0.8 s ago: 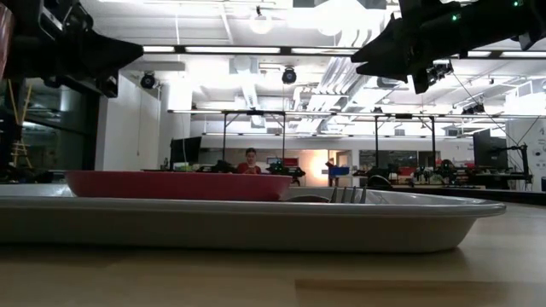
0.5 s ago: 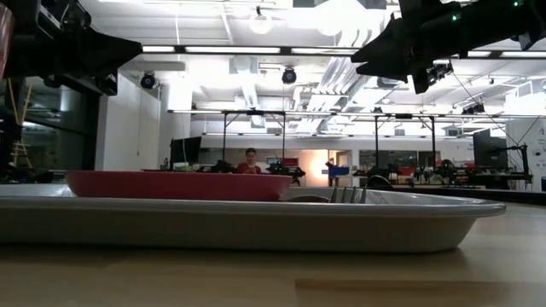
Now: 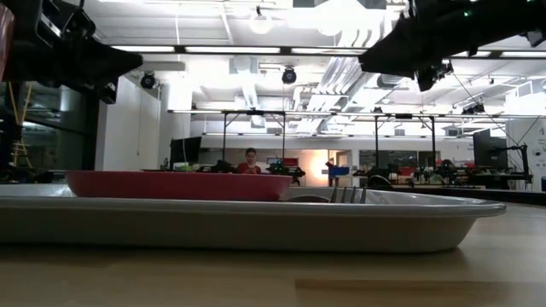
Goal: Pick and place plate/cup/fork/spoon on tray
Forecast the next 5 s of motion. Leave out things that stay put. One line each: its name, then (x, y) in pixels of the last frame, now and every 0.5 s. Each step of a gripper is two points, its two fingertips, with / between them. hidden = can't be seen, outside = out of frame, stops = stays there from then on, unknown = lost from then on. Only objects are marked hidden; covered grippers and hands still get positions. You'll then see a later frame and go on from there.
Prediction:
robot's right gripper: (357, 59)/(359, 66) (393, 69)/(393, 69) (424, 59)/(423, 59) (425, 71)/(425, 71) (430, 73)/(430, 73) (426, 77)/(426, 77) stops

